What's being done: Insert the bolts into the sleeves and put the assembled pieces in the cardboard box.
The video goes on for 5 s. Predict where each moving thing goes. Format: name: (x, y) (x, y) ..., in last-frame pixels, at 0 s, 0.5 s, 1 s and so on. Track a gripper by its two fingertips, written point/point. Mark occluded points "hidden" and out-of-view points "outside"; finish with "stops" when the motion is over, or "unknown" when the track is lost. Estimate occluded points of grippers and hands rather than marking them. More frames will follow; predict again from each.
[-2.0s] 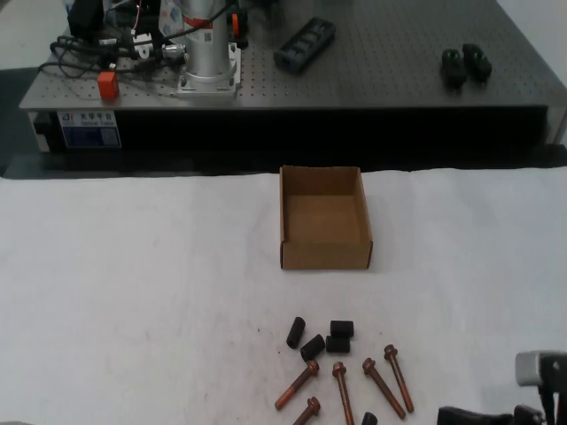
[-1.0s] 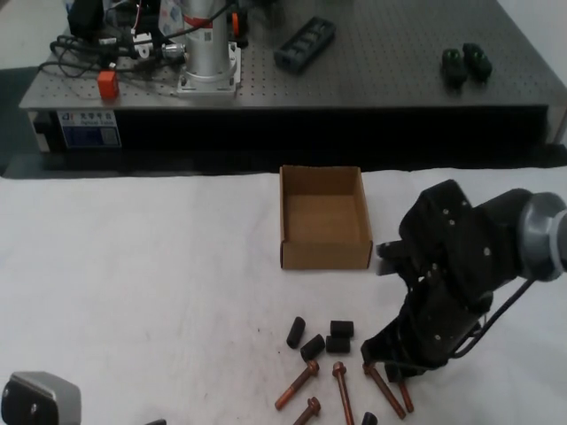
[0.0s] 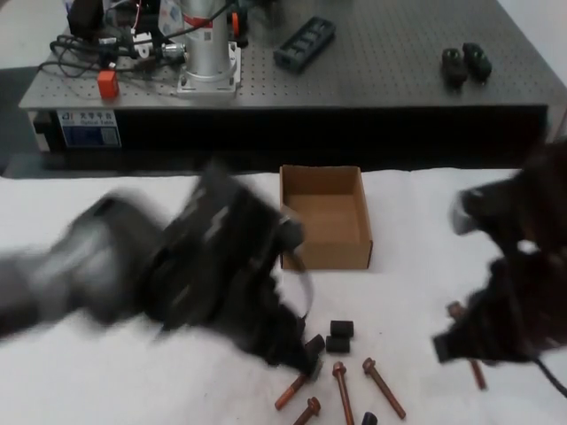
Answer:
copper-colored bolt: (468, 345) (515, 383) (515, 384) (499, 357) (420, 234) (373, 197) (347, 218) (336, 224) (333, 190) (342, 200) (352, 219)
black cylindrical sleeve: (296, 332) (296, 332) (296, 332) (300, 327) (322, 300) (334, 286) (338, 281) (329, 244) (331, 190) (342, 191) (351, 211)
left gripper: (312, 374)/(280, 357) (328, 319)/(296, 312) (310, 341)/(284, 326) (307, 341)/(292, 329) (332, 316)/(319, 303) (344, 304)/(333, 290) (346, 301)/(337, 287) (339, 260)/(328, 248) (339, 196)/(327, 190) (349, 192)/(336, 189) (359, 204)/(338, 207)
right gripper: (459, 349)/(474, 339) (507, 385)/(521, 377) (507, 386)/(522, 378) (490, 358)/(505, 349) (411, 228)/(423, 214) (364, 189)/(375, 174) (338, 211)/(349, 197) (362, 262)/(372, 247) (447, 340)/(454, 325) (486, 381)/(493, 364) (450, 387)/(471, 382)

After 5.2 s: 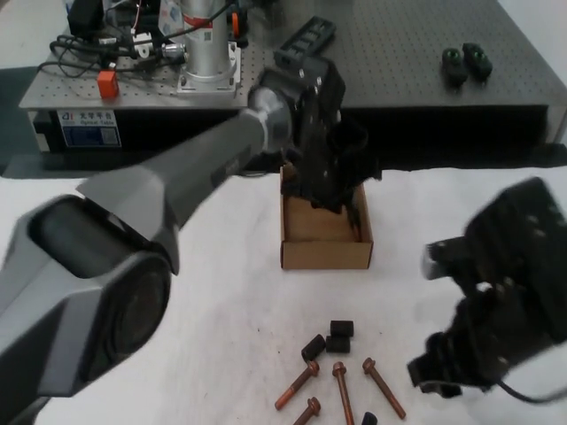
copper-colored bolt: (384, 388) (419, 384) (454, 380) (490, 378) (516, 384) (509, 370) (481, 264) (439, 175) (409, 208) (374, 204) (332, 184)
black cylindrical sleeve: (369, 422) (369, 422) (369, 422) (369, 422) hidden hidden hidden (402, 286) (402, 272) (372, 223) (334, 172)
left gripper: (361, 203)/(336, 208) (363, 258)/(335, 258) (365, 314)/(333, 308) (373, 375)/(338, 366) (388, 423)/(358, 421) (383, 396)/(363, 393) (397, 328)/(379, 320) (415, 287)/(401, 276) (415, 271)/(401, 261) (384, 225)/(369, 216) (343, 176)/(327, 169)
right gripper: (423, 387)/(455, 390) (440, 383)/(466, 382) (458, 380)/(478, 374) (480, 376)/(495, 368) (505, 378)/(520, 370) (498, 361)/(513, 353) (469, 256)/(483, 244) (429, 167)/(444, 152) (401, 199)/(414, 184) (419, 217)/(431, 198) (465, 285)/(473, 265)

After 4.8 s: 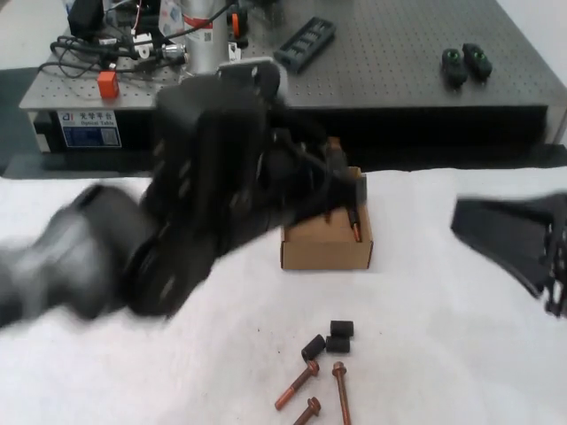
copper-colored bolt: (331, 181) (332, 189) (337, 216) (338, 223) (338, 223) (338, 223) hidden hidden hidden hidden (338, 223)
copper-colored bolt: (343, 395) (343, 395) (343, 395) (343, 395) (351, 396) (430, 359) (486, 377) (487, 379) (432, 269) (377, 159) (376, 166)
black cylindrical sleeve: (334, 166) (334, 180) (339, 211) (339, 218) (339, 219) (339, 219) hidden hidden hidden hidden hidden
black cylindrical sleeve: (313, 347) (313, 347) (313, 347) (313, 347) (313, 347) (313, 347) (313, 347) (310, 345) (339, 291) (368, 236) (366, 240)
left gripper: (344, 172)/(327, 164) (341, 182)/(327, 178) (349, 203)/(328, 201) (313, 121)/(287, 118) (282, 176)/(250, 170) (341, 304)/(307, 293) (330, 360)/(305, 343) (319, 354)/(301, 342) (349, 296)/(334, 285) (379, 238)/(366, 228) (377, 241)/(364, 231)
right gripper: (452, 226)/(462, 204) (484, 373)/(490, 356) (428, 372)/(456, 377) (348, 390)/(377, 389) (342, 395)/(356, 390) (419, 356)/(435, 350) (476, 371)/(491, 363) (476, 372)/(491, 364) (422, 258)/(436, 247) (369, 144)/(382, 129) (367, 153)/(381, 138)

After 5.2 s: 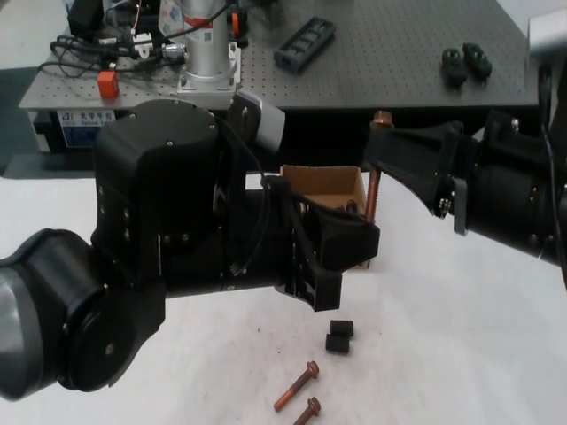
copper-colored bolt: (376, 169) (379, 167) (383, 138) (381, 141) (376, 141) (360, 140) (344, 138) (332, 150) (328, 189) (328, 220) (330, 221)
black cylindrical sleeve: (366, 242) (368, 240) (375, 223) (376, 211) (370, 194) (357, 167) (344, 140) (334, 138) (329, 180) (329, 212) (330, 215)
left gripper: (377, 242)/(363, 232) (377, 240)/(365, 230) (387, 223)/(373, 213) (388, 209)/(375, 200) (381, 193)/(367, 185) (367, 167)/(353, 159) (354, 141)/(338, 134) (342, 140)/(327, 134) (336, 182)/(322, 178) (335, 194)/(316, 191) (309, 174)/(278, 175)
right gripper: (367, 157)/(380, 142) (368, 154)/(381, 140) (371, 127)/(385, 112) (371, 129)/(386, 115) (386, 136)/(400, 121) (419, 153)/(431, 135) (452, 170)/(462, 148) (470, 214)/(478, 192) (479, 301)/(485, 282) (476, 343)/(495, 336) (405, 329)/(440, 331)

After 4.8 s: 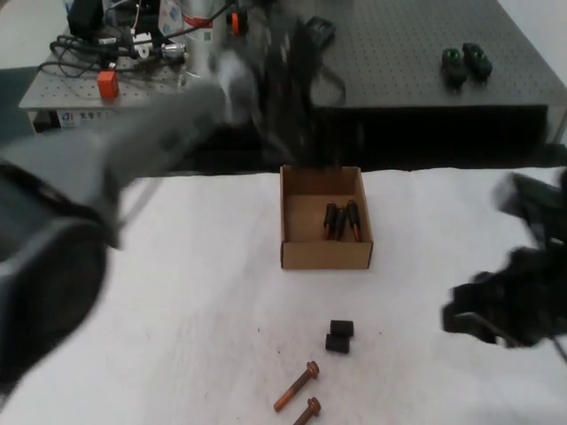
copper-colored bolt: (297, 386) (297, 386) (297, 386) (297, 386) (297, 386) (297, 386) (295, 383) (298, 356) (324, 253) (354, 184) (357, 182)
black cylindrical sleeve: (342, 328) (342, 328) hidden hidden hidden hidden hidden hidden (448, 310) (357, 307) (358, 263)
black cylindrical sleeve: (338, 344) (338, 344) (338, 347) (336, 368) stops
left gripper: (336, 168)/(309, 165) (270, 183)/(232, 190) (249, 212)/(207, 222) (251, 213)/(209, 225) (255, 236)/(215, 242) (315, 386)/(277, 368) (313, 395)/(288, 376) (303, 368)/(290, 358) (327, 264)/(315, 255) (362, 179)/(351, 170) (365, 176)/(353, 167)
right gripper: (447, 324)/(486, 335) (343, 336)/(370, 324) (328, 352)/(350, 330) (330, 367)/(349, 344) (330, 362)/(347, 345) (408, 248)/(421, 243) (476, 293)/(496, 290) (478, 303)/(497, 296) (438, 324)/(449, 309) (346, 316)/(358, 302) (346, 270)/(358, 257)

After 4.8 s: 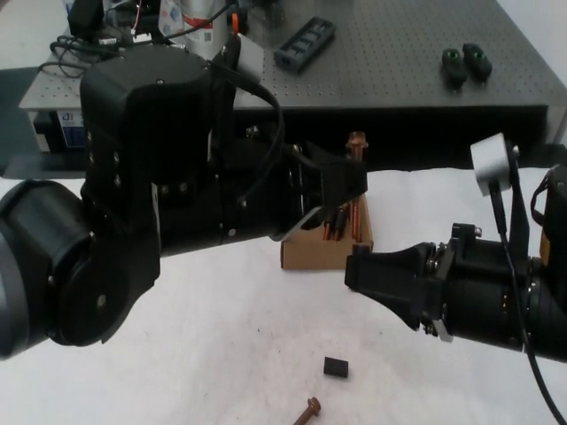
copper-colored bolt: (356, 185) (358, 178) (358, 177) (356, 179) (358, 178) (360, 178) (369, 192) (357, 204) (324, 205) (318, 217) (315, 223)
black cylindrical sleeve: (359, 267) (358, 256) (358, 253) (363, 237) (361, 236) (358, 235) (369, 215) (358, 192) (323, 194) (316, 209) (313, 217)
left gripper: (364, 179)/(353, 170) (367, 171)/(354, 163) (367, 169)/(354, 161) (365, 172)/(353, 164) (367, 171)/(354, 163) (369, 170)/(356, 162) (370, 173)/(357, 161) (348, 234)/(329, 213) (314, 341)/(288, 316) (315, 394)/(287, 379) (311, 423)/(287, 414)
right gripper: (346, 274)/(359, 262) (346, 263)/(358, 251) (346, 260)/(358, 248) (350, 245)/(362, 232) (347, 243)/(360, 230) (344, 241)/(357, 228) (355, 220)/(369, 208) (347, 196)/(362, 187) (319, 170)/(336, 171) (323, 121)/(342, 137) (342, 122)/(361, 150)

